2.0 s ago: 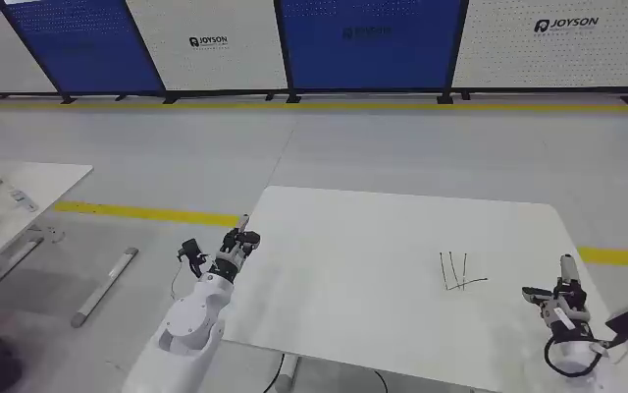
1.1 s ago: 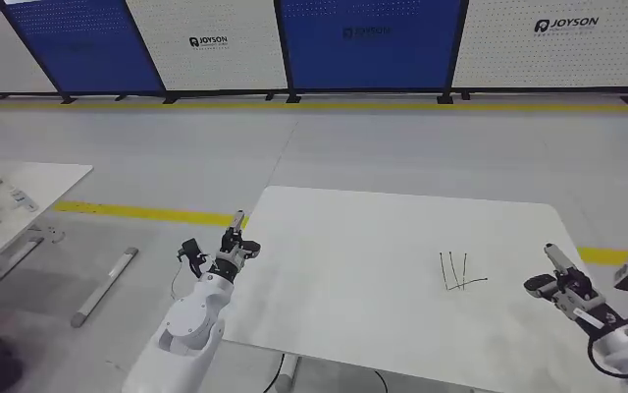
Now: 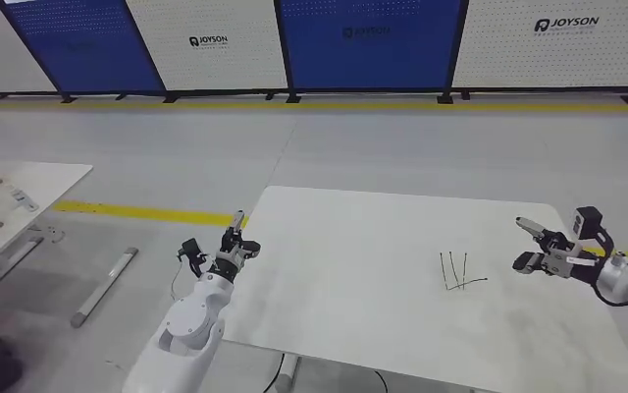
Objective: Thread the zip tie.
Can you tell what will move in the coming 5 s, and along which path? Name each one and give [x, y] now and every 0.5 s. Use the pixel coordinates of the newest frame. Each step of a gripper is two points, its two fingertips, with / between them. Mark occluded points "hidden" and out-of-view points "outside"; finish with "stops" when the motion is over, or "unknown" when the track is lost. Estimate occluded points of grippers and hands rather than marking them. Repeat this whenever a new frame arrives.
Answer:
robot's right gripper: [518, 219]/[514, 261] [507, 247]/[514, 283] [493, 256]/[508, 289] [481, 261]/[500, 290] [478, 264]/[498, 289] [475, 267]/[495, 292] [475, 273]/[487, 289] [478, 279]/[480, 282] [477, 280]/[477, 280] [492, 278]/[492, 278] [481, 277]/[481, 277]

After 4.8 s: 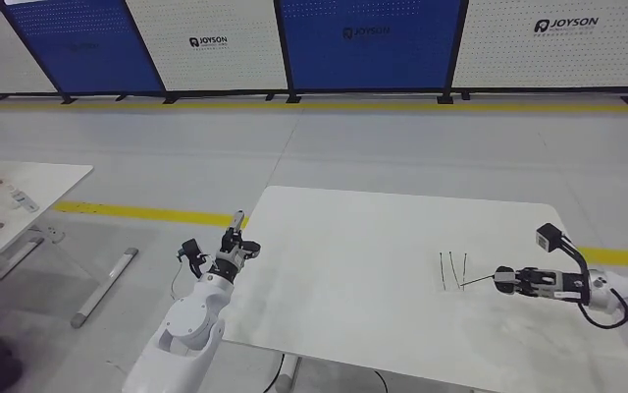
black zip tie: [481, 279] [447, 258] [432, 258] [413, 253] [394, 248] [379, 251] [368, 253] stops
robot's left gripper: [253, 242]/[240, 209] [263, 235]/[239, 200] [286, 242]/[263, 204] [332, 267]/[317, 223] [335, 267]/[320, 223] [352, 277]/[342, 233] [362, 274]/[349, 232] [364, 263]/[356, 232] [362, 257]/[357, 231] [363, 247]/[361, 230] [364, 254]/[365, 240]
robot's right gripper: [492, 278]/[492, 278] [461, 259]/[461, 259] [445, 258]/[445, 259] [411, 252]/[411, 252] [406, 249]/[406, 249] [388, 256]/[388, 256] [377, 253]/[377, 253] stops

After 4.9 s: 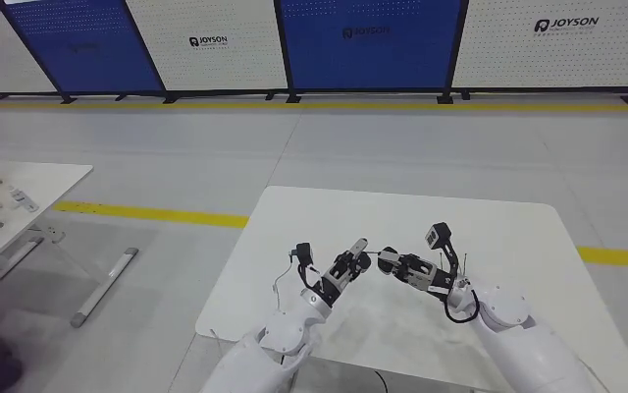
robot's left gripper: [364, 252]/[365, 238] [365, 249]/[365, 243] [365, 247]/[365, 247] [366, 256]/[365, 244] [366, 254]/[366, 246] [366, 249]/[366, 249] [366, 250]/[366, 250] [365, 252]/[365, 252] [366, 256]/[366, 256] [365, 266]/[365, 266] [361, 258]/[361, 257]
robot's right gripper: [377, 254]/[377, 254] [377, 254]/[377, 254] [377, 254]/[377, 254] [377, 254]/[377, 254] [377, 254]/[377, 254] [377, 254]/[377, 254] [381, 248]/[376, 266] [404, 238]/[389, 267] [400, 244]/[396, 272] [411, 249]/[419, 277] [411, 249]/[419, 277]

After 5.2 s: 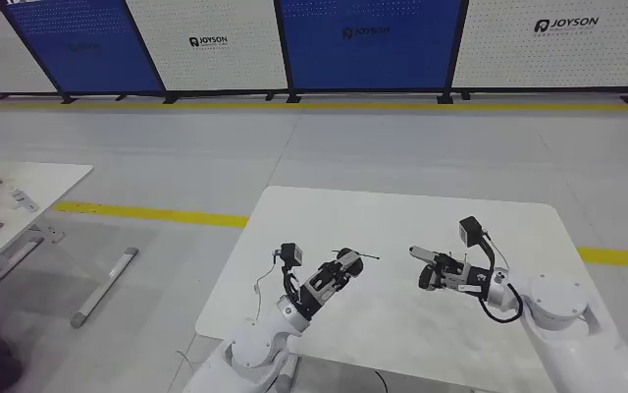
black zip tie: [356, 253] [349, 253] [347, 253] [350, 252] [355, 256] [353, 261] [356, 269] [362, 276] stops
robot's left gripper: [358, 251]/[358, 250] [352, 250]/[352, 250] [349, 248]/[348, 248] [349, 247]/[349, 247] [359, 253]/[358, 253] [358, 263]/[358, 263] [355, 261]/[355, 261] [366, 274]/[366, 274] stops
robot's right gripper: [411, 249]/[419, 277] [411, 249]/[419, 277] [411, 249]/[419, 277] [411, 249]/[419, 277] [411, 249]/[419, 277] [411, 249]/[419, 277] [411, 249]/[419, 277] [411, 249]/[419, 277] [428, 254]/[466, 273] [435, 265]/[481, 279] [442, 265]/[495, 263]

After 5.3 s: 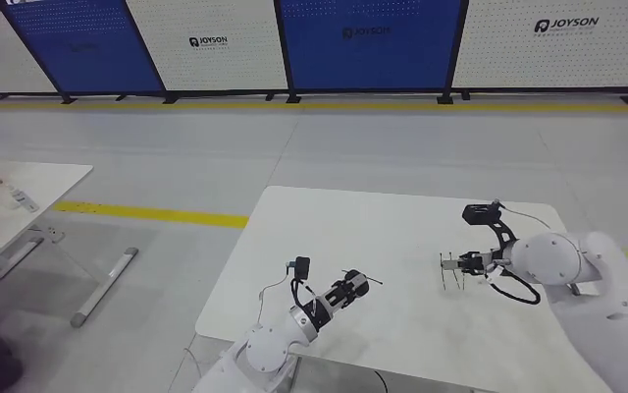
robot's right gripper: [441, 266]/[494, 262] [442, 266]/[482, 242] [425, 267]/[466, 250] [421, 265]/[461, 249] [432, 274]/[469, 259] [433, 277]/[470, 260] [436, 272]/[482, 260] [435, 266]/[483, 258] [442, 262]/[473, 261] [442, 266]/[465, 266] [443, 268]/[465, 269]

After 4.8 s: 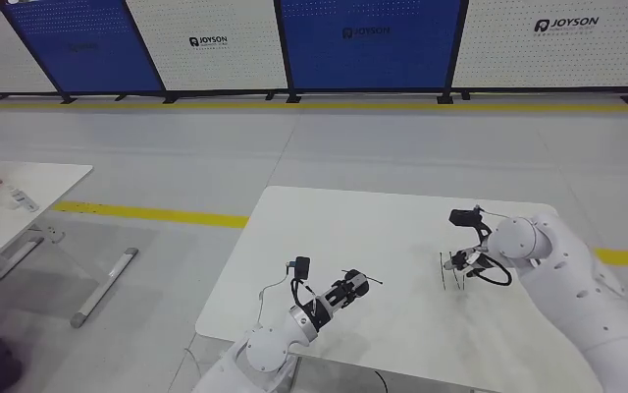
black zip tie: [454, 269] [454, 269] [454, 269] [454, 269] [454, 270] [454, 269] [453, 268] [453, 265] [453, 261] [451, 257] [445, 253]
robot's right gripper: [442, 268]/[466, 268] [445, 268]/[461, 269] [444, 268]/[459, 269] [444, 268]/[458, 269] [450, 270]/[453, 270] [450, 268]/[451, 268] [449, 264]/[449, 264] [457, 263]/[457, 263] [464, 262]/[465, 261] [449, 248]/[449, 248] [444, 248]/[444, 248]

